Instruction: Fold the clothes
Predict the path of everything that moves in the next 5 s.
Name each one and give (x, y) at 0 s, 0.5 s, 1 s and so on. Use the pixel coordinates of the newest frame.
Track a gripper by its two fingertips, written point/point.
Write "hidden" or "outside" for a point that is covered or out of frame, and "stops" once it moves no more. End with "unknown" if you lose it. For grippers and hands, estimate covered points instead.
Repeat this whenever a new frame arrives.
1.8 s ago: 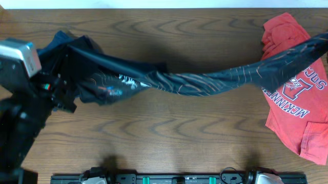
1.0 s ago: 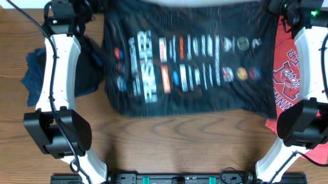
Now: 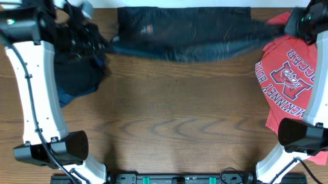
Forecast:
black patterned jersey: (187, 34) (187, 63) (187, 75) (187, 79) (186, 73) stops
robot's left gripper: (113, 40)/(114, 39) (131, 92)/(131, 92) (122, 119)/(122, 119) (115, 126)/(115, 125) (108, 102)/(108, 102) (110, 89)/(110, 89) (111, 81)/(112, 80) (107, 80)/(114, 77) (112, 91)/(119, 88) (125, 92)/(132, 90) (128, 92)/(135, 91)
robot's right gripper: (298, 32)/(298, 32) (273, 79)/(273, 79) (269, 107)/(269, 107) (287, 117)/(287, 117) (285, 102)/(285, 102) (276, 88)/(276, 88) (266, 83)/(266, 83) (264, 79)/(270, 83) (278, 73)/(284, 76) (290, 67)/(290, 67) (273, 72)/(273, 72)

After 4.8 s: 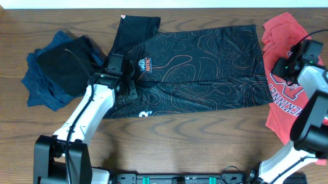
red soccer T-shirt: (296, 88) (302, 90) (305, 92) stops
robot's left gripper: (128, 92)/(135, 91) (128, 92)/(135, 91) (128, 92)/(135, 91) (128, 92)/(135, 91) (128, 92)/(135, 91) (128, 92)/(135, 91) (128, 92)/(135, 91) (128, 92)/(135, 91) (127, 92)/(135, 91) (127, 84)/(134, 83) (127, 96)/(135, 95)
robot's right gripper: (279, 69)/(279, 69) (286, 80)/(286, 80) (296, 76)/(300, 78) (266, 80)/(274, 83) (262, 88)/(269, 90) (262, 86)/(268, 89) (262, 85)/(266, 87) (263, 83)/(263, 83) (257, 72)/(260, 73) (262, 83)/(264, 84) (262, 87)/(267, 89)

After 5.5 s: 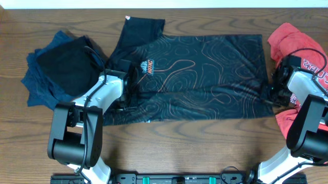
black patterned jersey: (187, 77) (193, 87) stops
robot's left gripper: (126, 107)/(133, 106) (126, 116)/(133, 115) (129, 91)/(137, 90) (126, 96)/(138, 95) (123, 91)/(136, 90) (125, 94)/(134, 93) (130, 91)/(130, 91) (126, 81)/(137, 80) (124, 95)/(134, 94) (123, 104)/(133, 103) (120, 116)/(130, 113)
robot's right gripper: (264, 103)/(268, 105) (274, 124)/(277, 126) (276, 124)/(280, 125) (276, 123)/(281, 125) (276, 123)/(281, 125) (276, 123)/(281, 125) (276, 123)/(281, 125) (276, 122)/(281, 124) (275, 98)/(284, 103) (270, 94)/(279, 99) (269, 94)/(279, 99)

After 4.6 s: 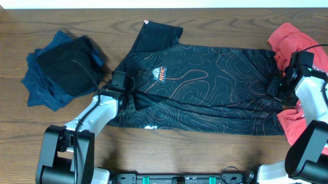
robot's left gripper: (122, 107)/(132, 105) (119, 117)/(129, 114) (114, 57)/(132, 55) (125, 36)/(142, 37) (134, 42)/(145, 44) (141, 44)/(141, 44) (137, 45)/(137, 45) stops
robot's right gripper: (270, 94)/(279, 99) (269, 94)/(279, 99) (262, 90)/(276, 97) (253, 87)/(269, 93) (252, 85)/(268, 91) (253, 85)/(268, 90) (256, 77)/(272, 82) (255, 52)/(270, 56) (255, 49)/(270, 55) (260, 48)/(274, 54) (266, 51)/(266, 51)

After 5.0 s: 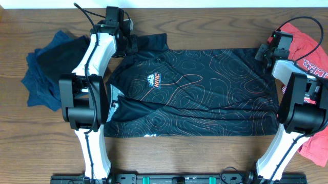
black patterned jersey: (192, 91) (192, 91) (192, 91) (192, 93) (191, 96) (191, 103) (191, 111) stops
robot's left gripper: (138, 44)/(138, 44) (138, 45)/(138, 45) (138, 45)/(138, 45) (138, 45)/(138, 45) (136, 51)/(136, 51) (131, 67)/(132, 67) (130, 85)/(131, 84) (132, 99)/(132, 99) (128, 109)/(129, 109) (124, 112)/(131, 111) (134, 96)/(141, 95)
robot's right gripper: (266, 51)/(266, 51) (262, 46)/(273, 50) (261, 48)/(272, 52) (267, 51)/(267, 51) (276, 56)/(276, 56) (274, 86)/(274, 86) (281, 96)/(281, 96) (282, 98)/(282, 98) (282, 100)/(282, 100) (281, 102)/(286, 103) (272, 100)/(280, 102)

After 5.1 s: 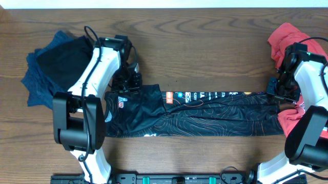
robot's left gripper: (137, 94)/(143, 93) (150, 88)/(160, 87) (160, 92)/(170, 91) (157, 92)/(167, 92) (160, 96)/(161, 96) (159, 97)/(163, 97) (164, 99)/(169, 100) (162, 99)/(168, 100) (163, 102)/(163, 102) (176, 109)/(176, 109) (174, 111)/(178, 113)

